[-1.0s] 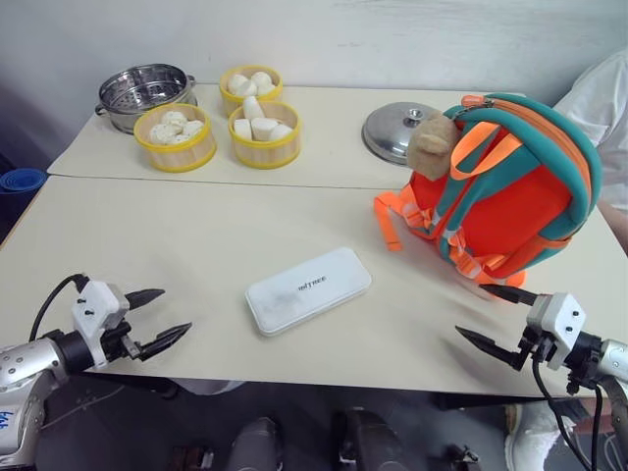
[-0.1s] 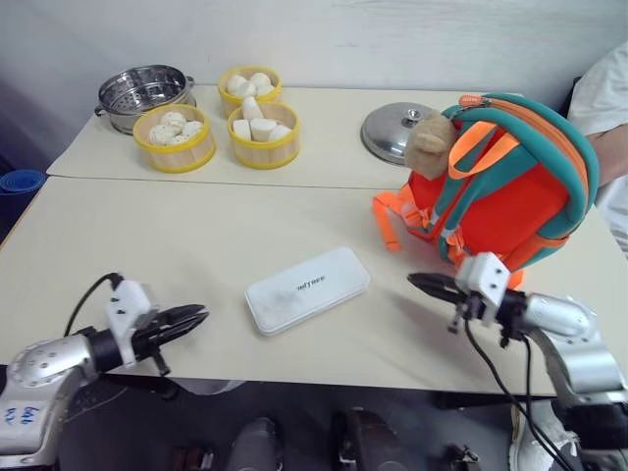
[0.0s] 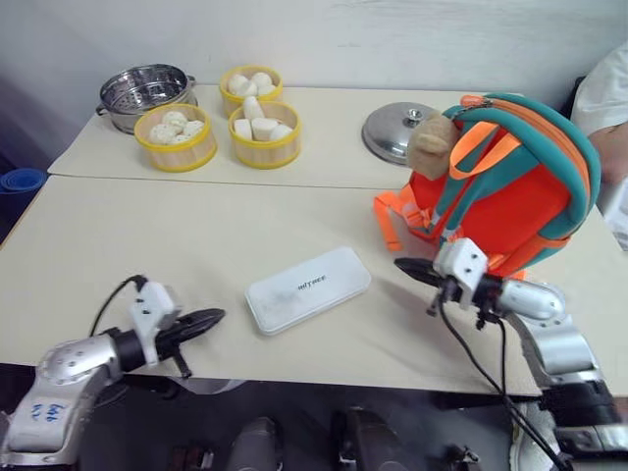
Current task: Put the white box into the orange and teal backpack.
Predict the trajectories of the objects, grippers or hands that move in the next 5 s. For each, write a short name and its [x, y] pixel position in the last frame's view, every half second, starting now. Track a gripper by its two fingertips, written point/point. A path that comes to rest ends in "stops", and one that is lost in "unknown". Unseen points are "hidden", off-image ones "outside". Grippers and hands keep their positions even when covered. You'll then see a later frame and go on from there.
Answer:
white box: [308, 290] [307, 287] [324, 292] [326, 294] [329, 297] [324, 300] [327, 299] [330, 297] [316, 285] [297, 278] [261, 256]
orange and teal backpack: [500, 187] [486, 195] [496, 190] [500, 191] [504, 192] [498, 191] [508, 196] [517, 200] [511, 196] [505, 191] [482, 196]
tan plush zipper charm: [432, 146] [411, 157] [424, 148] [428, 149] [432, 150] [430, 150] [440, 153] [449, 155] [442, 152] [436, 149] [414, 166]
left gripper: [225, 314]/[224, 311] [250, 310]/[248, 307] [261, 296]/[259, 292] [271, 289]/[268, 293] [281, 282]/[277, 294] [282, 278]/[278, 296] [294, 277]/[286, 297] [306, 276]/[294, 297] [292, 281]/[285, 292] [271, 283]/[265, 289] [233, 265]/[227, 269]
right gripper: [394, 262]/[395, 259] [363, 267]/[365, 264] [389, 293]/[390, 289] [387, 292]/[388, 287] [386, 290]/[387, 285] [384, 286]/[386, 282] [386, 294]/[388, 290] [389, 303]/[391, 298] [424, 325]/[434, 311] [435, 240]/[472, 224] [413, 222]/[448, 214]

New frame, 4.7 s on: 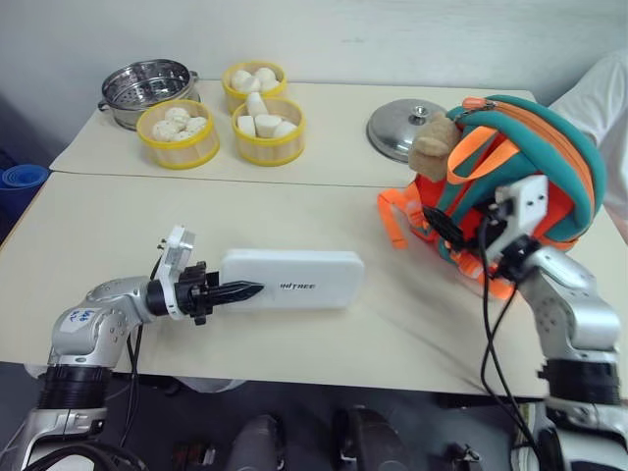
white box: [291, 280] [240, 240] [188, 200] [264, 170] [317, 195] [345, 218] hidden hidden hidden hidden hidden
orange and teal backpack: [504, 188] [467, 202] [429, 215] [443, 228] [441, 226] [441, 224] [441, 221] [434, 219] [430, 217] [420, 221] [410, 225]
tan plush zipper charm: [435, 146] [399, 179] [364, 212] [389, 236] [388, 245] [380, 240] [376, 226] [372, 233] [350, 209] [319, 224] [292, 266]
left gripper: [264, 287]/[258, 291] [212, 251]/[207, 255] [161, 215]/[155, 218] [229, 190]/[223, 193] [280, 208]/[276, 200] [350, 227]/[349, 206] [402, 231]/[405, 208] [308, 248]/[316, 201] [318, 219]/[316, 190] [307, 229]/[298, 212] [278, 276]/[268, 255]
right gripper: [422, 205]/[468, 196] [407, 233]/[435, 225] [392, 261]/[401, 254] [414, 280]/[421, 272] [407, 277]/[414, 268] [398, 272]/[405, 264] [395, 268]/[402, 259] [396, 258]/[403, 250] [395, 256]/[402, 248] [398, 257]/[406, 249] [404, 267]/[421, 255]

